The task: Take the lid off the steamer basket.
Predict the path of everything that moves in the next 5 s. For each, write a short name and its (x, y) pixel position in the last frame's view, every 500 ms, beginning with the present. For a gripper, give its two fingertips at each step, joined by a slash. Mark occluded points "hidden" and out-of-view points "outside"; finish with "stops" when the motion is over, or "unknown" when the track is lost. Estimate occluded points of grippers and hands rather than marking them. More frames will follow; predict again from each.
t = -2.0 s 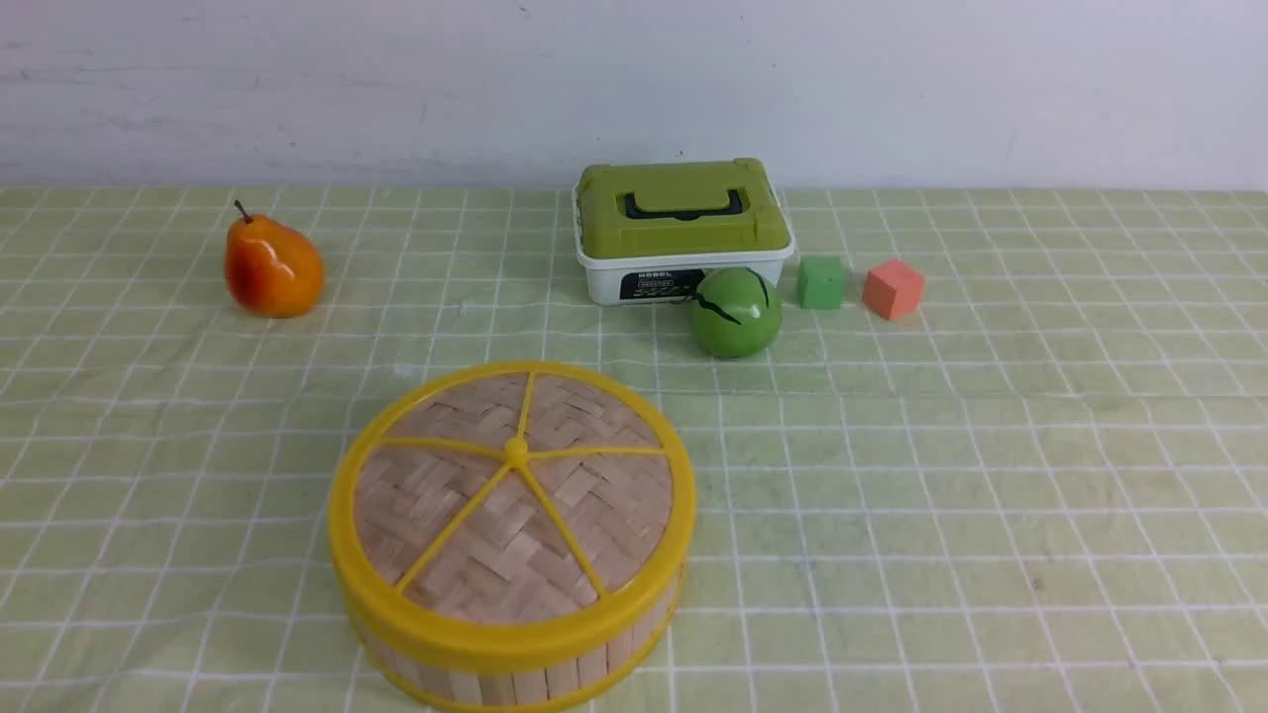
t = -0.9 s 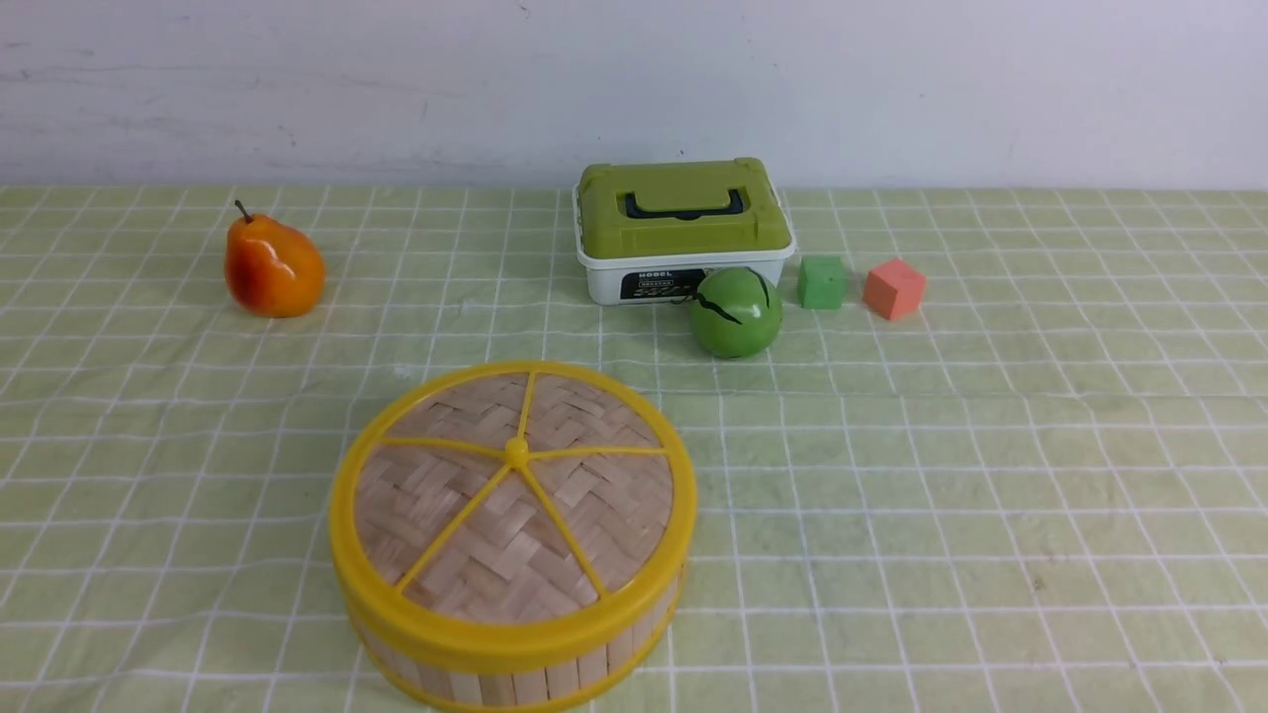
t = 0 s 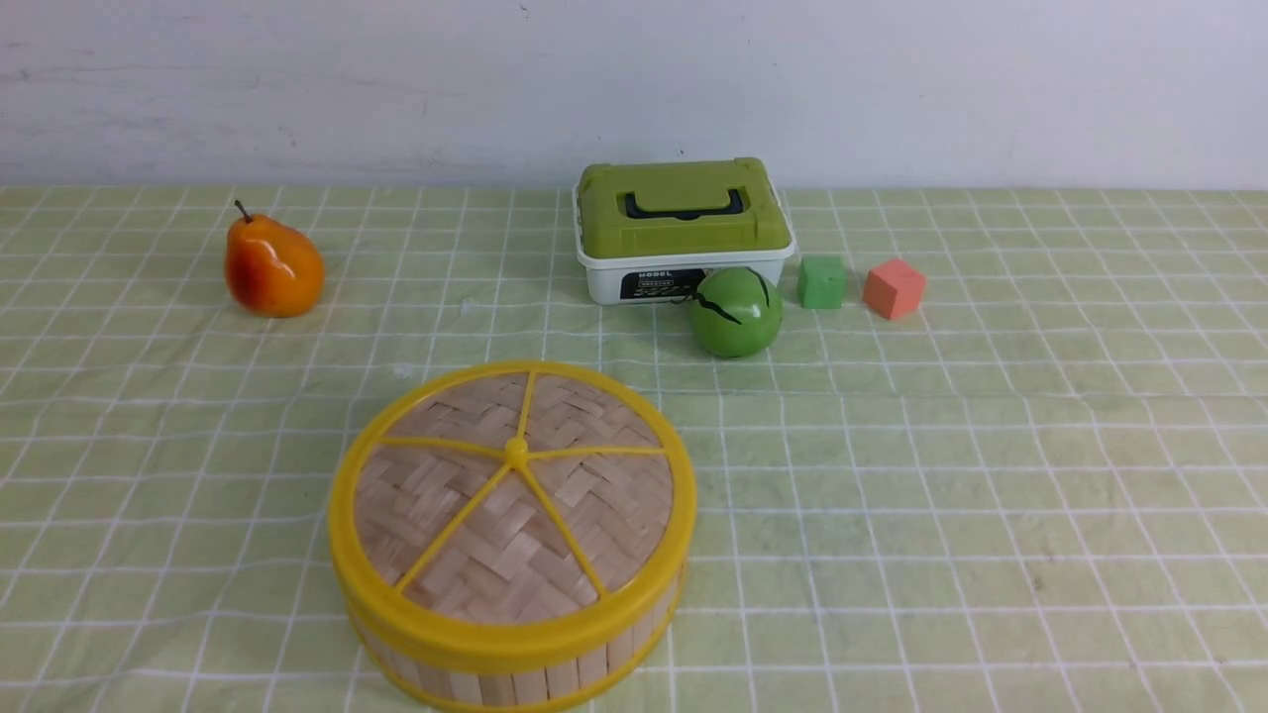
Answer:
woven steamer lid with yellow rim: (513, 507) (513, 507) (513, 507) (513, 507) (513, 507) (513, 507) (583, 469) (698, 405) (814, 341) (961, 499) (924, 529)
robot's right gripper: outside outside outside (820, 332)/(823, 329) (520, 425)/(556, 390) (475, 475)/(517, 436) (495, 455)/(505, 445) (515, 370)/(526, 359) (785, 256)/(798, 246) (928, 437)/(941, 431) (886, 482)/(929, 466)

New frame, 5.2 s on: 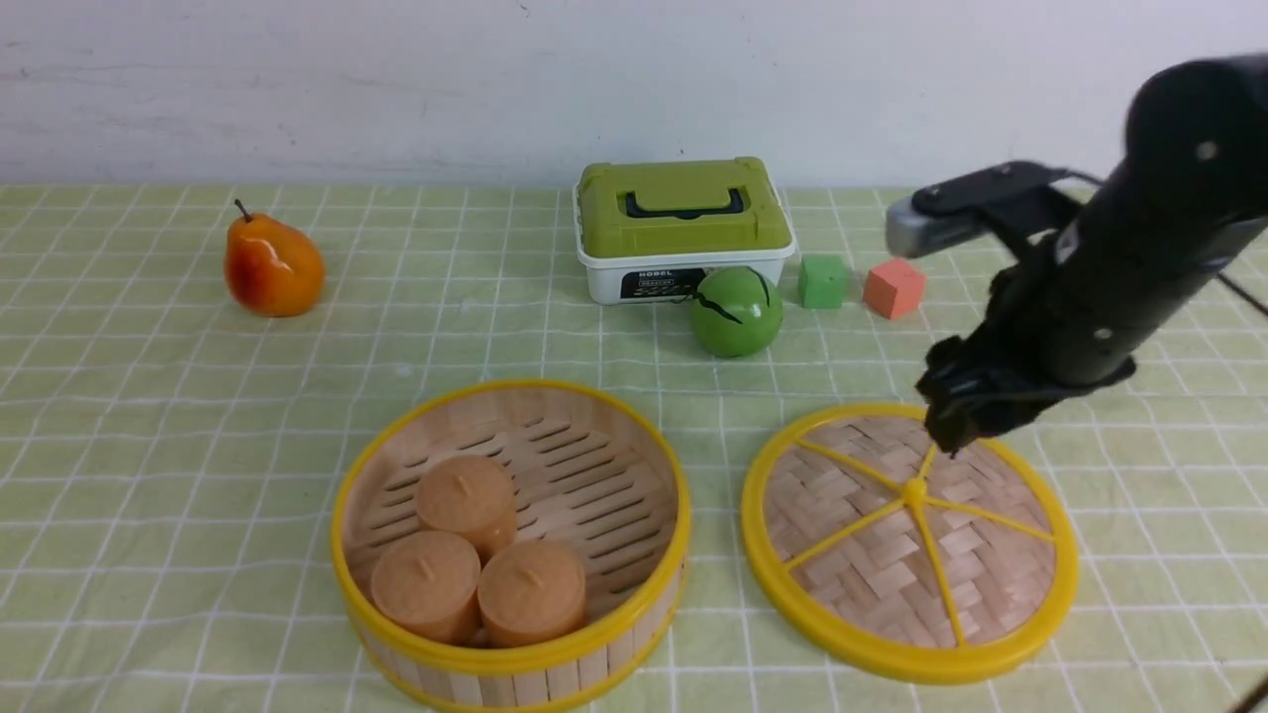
robot's right gripper: (928, 441)/(996, 413) outside outside outside outside outside outside outside stops

